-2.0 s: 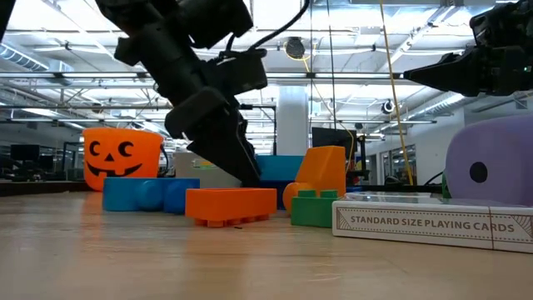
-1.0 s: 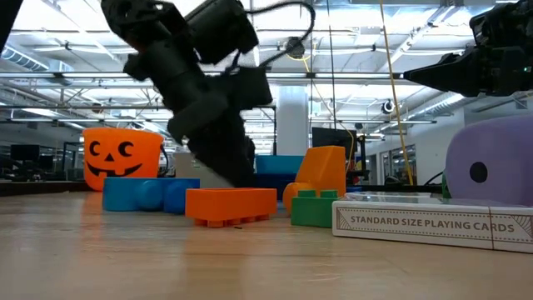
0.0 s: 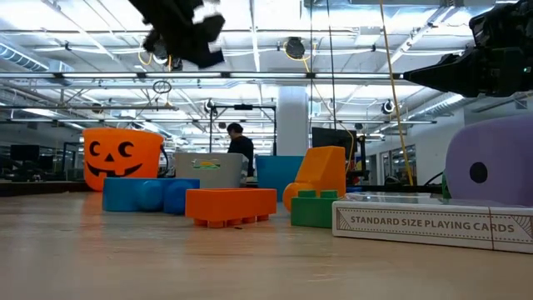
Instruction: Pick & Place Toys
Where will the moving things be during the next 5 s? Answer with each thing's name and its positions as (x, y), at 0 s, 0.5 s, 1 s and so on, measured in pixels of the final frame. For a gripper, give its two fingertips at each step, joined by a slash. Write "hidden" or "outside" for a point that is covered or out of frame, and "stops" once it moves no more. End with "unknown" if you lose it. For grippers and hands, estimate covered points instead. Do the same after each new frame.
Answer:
dark blue brick: (207, 58) (218, 125) (213, 146) (208, 161) (208, 168) (208, 169) (208, 169) (208, 169) (211, 169) (217, 169) (224, 169)
grey bin: (210, 172) (210, 172) (210, 172) (210, 172) (210, 172) (210, 172) (210, 172) (210, 172) (212, 172) (217, 172) (222, 172)
robot's left gripper: (206, 65)/(213, 64) (214, 130)/(218, 130) (206, 148)/(207, 148) (207, 161)/(208, 163) (208, 144)/(215, 146) (208, 89)/(215, 82) (202, 121)/(209, 112) (158, 159)/(176, 156) (164, 170)/(183, 171) (174, 162)/(191, 165) (168, 165)/(188, 164)

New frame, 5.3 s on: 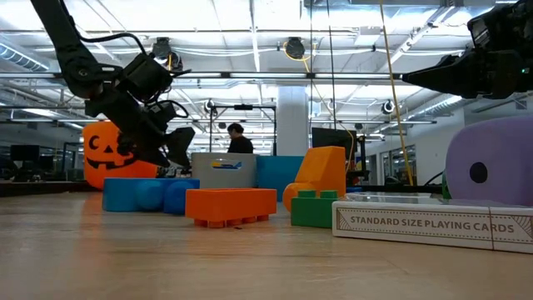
light orange sloped block: (318, 181) (318, 181) (318, 181) (317, 181) (316, 181) (316, 181) (316, 181) (316, 181) (309, 161) (267, 70) (222, 81)
robot's left gripper: (171, 166)/(190, 165) (185, 159)/(202, 157) (228, 107)/(236, 93) (280, 101)/(288, 87) (331, 149)/(348, 137) (322, 116)/(337, 101) (319, 156)/(337, 146) (321, 167)/(340, 155) (324, 166)/(334, 160) (275, 48)/(282, 39) (219, 68)/(229, 66)

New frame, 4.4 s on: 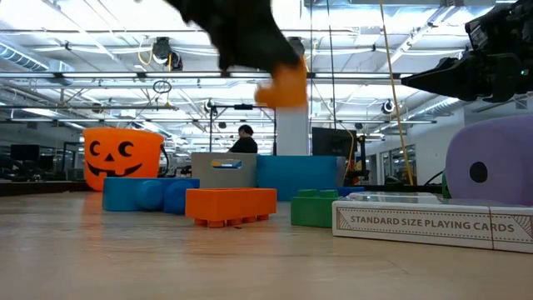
light orange sloped block: (284, 83) (226, 68) (214, 124) (219, 152) (225, 155) (225, 157) (224, 162) (228, 167) stops
robot's left gripper: (293, 74)/(300, 65) (223, 54)/(232, 52) (204, 128)/(215, 126) (216, 149)/(226, 148) (227, 145)/(238, 146) (225, 143)/(233, 147) (226, 145)/(234, 151) (222, 137)/(237, 145) (270, 32)/(281, 11) (232, 32)/(238, 17) (173, 48)/(179, 33)
robot's right gripper: (409, 87)/(404, 85) (409, 87)/(404, 85) (409, 87)/(404, 85) (409, 87)/(404, 85) (409, 87)/(404, 85) (409, 87)/(404, 85) (409, 87)/(404, 85) (409, 87)/(404, 85) (409, 87)/(404, 85) (408, 71)/(404, 75) outside/(401, 8)

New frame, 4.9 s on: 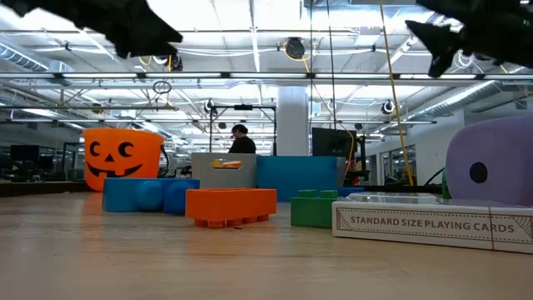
small blue block: (349, 198) (349, 198) (349, 198) (339, 194) (336, 188) (317, 111) (305, 51) (304, 45) (305, 42) (305, 41) (307, 38)
robot's left gripper: (179, 51)/(184, 38) (172, 53)/(179, 37) (177, 65)/(185, 51) (177, 66)/(185, 52) (177, 66)/(185, 52) (178, 64)/(186, 49) (193, 57)/(198, 35) (262, 46)/(265, 23) (310, 60)/(318, 41) (311, 57)/(318, 42) (311, 58)/(316, 49)
robot's right gripper: (414, 6)/(404, 24) (347, 11)/(336, 44) (334, 154)/(334, 155) (336, 198)/(338, 190) (332, 191)/(333, 187) (314, 132)/(313, 135) (295, 41)/(292, 49) (298, 51)/(295, 59) (297, 47)/(294, 56) (298, 35)/(294, 45) (300, 36)/(294, 53)

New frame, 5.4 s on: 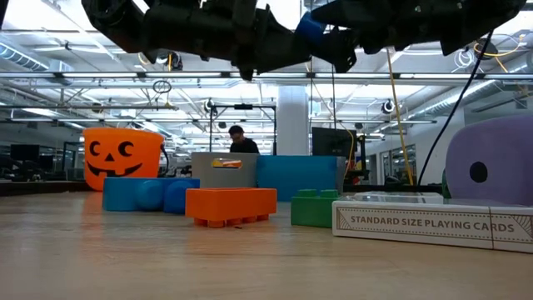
small blue block: (311, 32) (306, 30) (231, 157) (202, 196) (200, 197) (195, 197) (194, 195) (201, 197) (201, 197) (201, 197) (217, 152)
light blue block with round peg: (138, 194) (138, 194) (138, 194) (138, 194) (138, 194) (138, 194) (61, 197) stops
robot's left gripper: (312, 52)/(316, 44) (317, 18)/(317, 17) (304, 22)/(305, 19) (227, 136)/(238, 123) (187, 188)/(210, 181) (187, 200)/(206, 197) (217, 155)/(219, 154) (204, 175)/(211, 172) (217, 173)/(183, 192) (214, 200)/(191, 207) (227, 160)/(221, 164)
robot's right gripper: (306, 23)/(297, 47) (322, 26)/(312, 47) (323, 31)/(312, 53) (307, 38)/(298, 59) (306, 34)/(296, 55) stops

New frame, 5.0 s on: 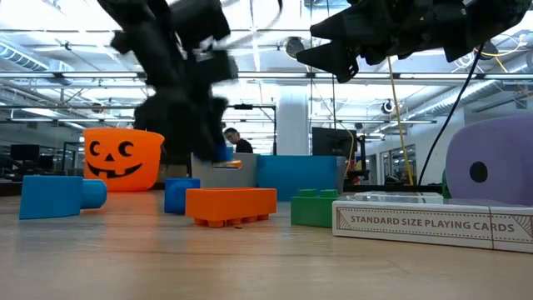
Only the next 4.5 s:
small blue block: (217, 152) (226, 88) (210, 134) (216, 161) (218, 166) stops
robot's left gripper: (227, 160)/(221, 164) (232, 95)/(238, 93) (208, 155)/(218, 153) (213, 156)/(230, 151) (212, 90)/(225, 80) (214, 45)/(221, 24) (205, 41)/(204, 11) (198, 79)/(201, 54) (116, 167)/(106, 145) (73, 186)/(62, 166)
robot's right gripper: (306, 34)/(296, 55) (305, 32)/(296, 54) (304, 38)/(296, 58) (304, 38)/(296, 58) (304, 38)/(296, 59) (304, 38)/(296, 59) (304, 36)/(296, 58) outside/(300, 22) (312, 6)/(298, 33) (310, 7)/(297, 34)

